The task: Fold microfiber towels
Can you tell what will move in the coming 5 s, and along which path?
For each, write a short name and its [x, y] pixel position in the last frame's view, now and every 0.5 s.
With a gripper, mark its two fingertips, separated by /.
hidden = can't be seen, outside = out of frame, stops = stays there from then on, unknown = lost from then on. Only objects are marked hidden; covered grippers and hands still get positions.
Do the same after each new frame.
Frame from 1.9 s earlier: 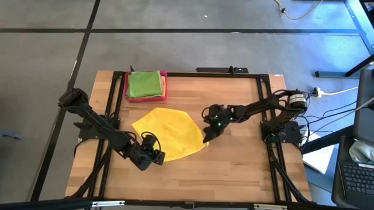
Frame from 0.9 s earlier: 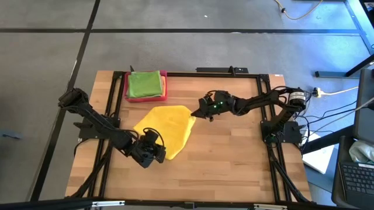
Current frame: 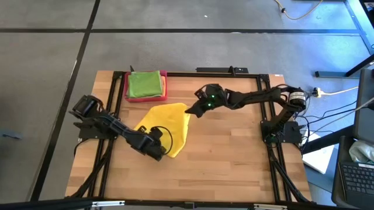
yellow microfiber towel: [165, 127] [162, 124] [166, 121] [176, 113] [180, 99] [188, 99] [189, 102] [190, 105] [187, 98] stops
robot's left gripper: [157, 139]/[158, 140] [128, 126]/[129, 127] [142, 130]/[144, 131] [164, 117]/[165, 119] [169, 95]/[170, 96] [172, 86]/[173, 88] [172, 82]/[174, 83] [183, 91]/[184, 92] [180, 100]/[186, 107] [179, 103]/[185, 108] [175, 100]/[181, 106]
robot's right gripper: [185, 112]/[185, 112] [195, 120]/[195, 119] [190, 120]/[190, 120] [180, 91]/[180, 91] [179, 75]/[179, 75] [183, 84]/[183, 83] [181, 75]/[181, 74] [182, 77]/[183, 77] [183, 72]/[183, 72] [183, 76]/[184, 76] [184, 77]/[184, 76]

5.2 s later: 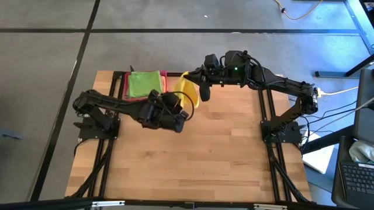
yellow microfiber towel: [186, 93] [189, 96] [187, 94] [188, 104] [196, 124] [190, 96] [185, 118] [180, 139] stops
robot's left gripper: [174, 96]/[180, 100] [180, 96]/[187, 101] [178, 93]/[185, 97] [169, 93]/[170, 94] [166, 87]/[166, 87] [164, 80]/[164, 80] [161, 76]/[161, 76] [157, 79]/[157, 79] [157, 92]/[157, 92] [162, 109]/[163, 109] [163, 116]/[166, 117]
robot's right gripper: [184, 76]/[184, 76] [184, 77]/[184, 77] [184, 77]/[184, 77] [190, 92]/[190, 92] [193, 103]/[193, 103] [190, 77]/[191, 77] [186, 113]/[186, 113] [179, 132]/[181, 125] [193, 130]/[193, 123] [210, 126]/[211, 120] [215, 133]/[215, 127]

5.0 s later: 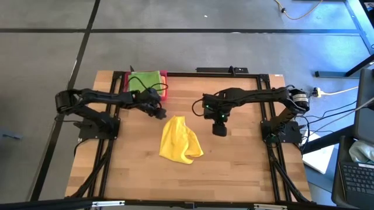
yellow microfiber towel: [179, 141] [179, 141] [179, 141] [179, 140] [178, 131] [178, 135] [177, 141] [175, 140] [172, 139] [172, 144] [170, 144]
robot's left gripper: [164, 116]/[167, 117] [166, 121]/[168, 123] [170, 123]/[172, 126] [173, 123]/[173, 123] [175, 116]/[175, 116] [170, 116]/[170, 116] [170, 124]/[170, 124] [168, 120]/[168, 120] [168, 119]/[168, 119] [166, 123]/[166, 123] [166, 125]/[166, 125]
robot's right gripper: [215, 133]/[215, 127] [211, 135]/[213, 130] [208, 138]/[210, 134] [208, 140]/[210, 136] [204, 135]/[205, 130] [184, 116]/[184, 109] [178, 115]/[176, 106] [171, 115]/[166, 103] [167, 120]/[164, 108] [173, 128]/[168, 122] [169, 119]/[167, 113]

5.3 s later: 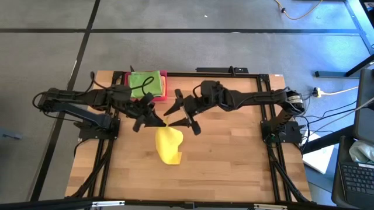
yellow microfiber towel: [169, 144] [167, 147] [167, 148] [167, 147] [170, 145] [170, 139] [171, 132] [172, 126] [183, 132] stops
robot's left gripper: [166, 125]/[166, 125] [165, 128]/[165, 128] [164, 127]/[164, 127] [164, 128]/[164, 128] [165, 124]/[165, 124] [155, 118]/[155, 118] [158, 99]/[158, 99] [159, 97]/[159, 97] [173, 95]/[172, 97] [187, 108]/[186, 114] [186, 103]/[184, 110]
robot's right gripper: [168, 125]/[164, 116] [168, 128]/[163, 119] [168, 126]/[168, 125] [167, 126]/[164, 120] [166, 126]/[164, 123] [167, 120]/[167, 120] [169, 118]/[168, 118] [181, 112]/[181, 112] [182, 113]/[182, 113] stops

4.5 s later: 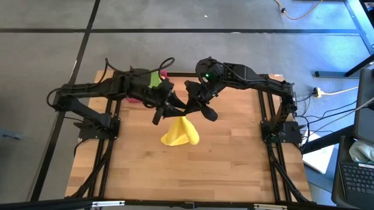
yellow microfiber towel: [181, 131] [181, 131] [181, 132] [181, 132] [181, 132] [181, 129] [182, 126] [182, 124] [182, 117] [173, 116] [166, 119]
robot's left gripper: [188, 108]/[186, 114] [186, 103]/[184, 110] [189, 110]/[188, 117] [189, 113]/[188, 120] [188, 114]/[188, 121] [186, 109]/[187, 117] [184, 104]/[186, 109] [185, 106]/[186, 107] [183, 103]/[183, 103] [173, 93]/[173, 93] [159, 102]/[159, 102]
robot's right gripper: [183, 114]/[183, 114] [183, 115]/[183, 115] [185, 116]/[184, 116] [184, 114]/[184, 114] [184, 113]/[184, 113] [185, 114]/[185, 114] [184, 114]/[184, 114] [183, 111]/[183, 111] [186, 113]/[183, 106] [181, 122]/[178, 115] [175, 116]/[172, 109]

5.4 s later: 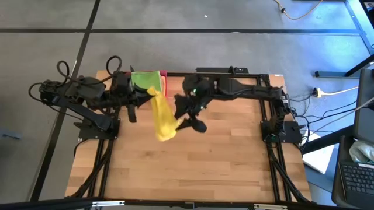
yellow microfiber towel: [164, 116] [165, 115] [167, 116] [167, 102] [174, 93] [178, 91] [180, 91] [183, 99] [186, 120] [186, 137] [186, 138]
robot's left gripper: [158, 95]/[158, 95] [156, 93]/[156, 93] [156, 93]/[156, 93] [157, 84]/[157, 84] [158, 72]/[158, 72] [168, 99]/[168, 99] [164, 93]/[164, 93] [168, 84]/[168, 84] [167, 128]/[169, 131] [161, 150]/[164, 153] [173, 165]/[174, 169]
robot's right gripper: [176, 130]/[172, 123] [177, 130]/[177, 130] [180, 126]/[179, 126] [194, 94]/[194, 94] [198, 79]/[198, 79] [204, 127]/[204, 127] [205, 107]/[205, 107] [206, 93]/[206, 93] [211, 141]/[211, 141] [211, 155]/[211, 155] [211, 156]/[211, 156]

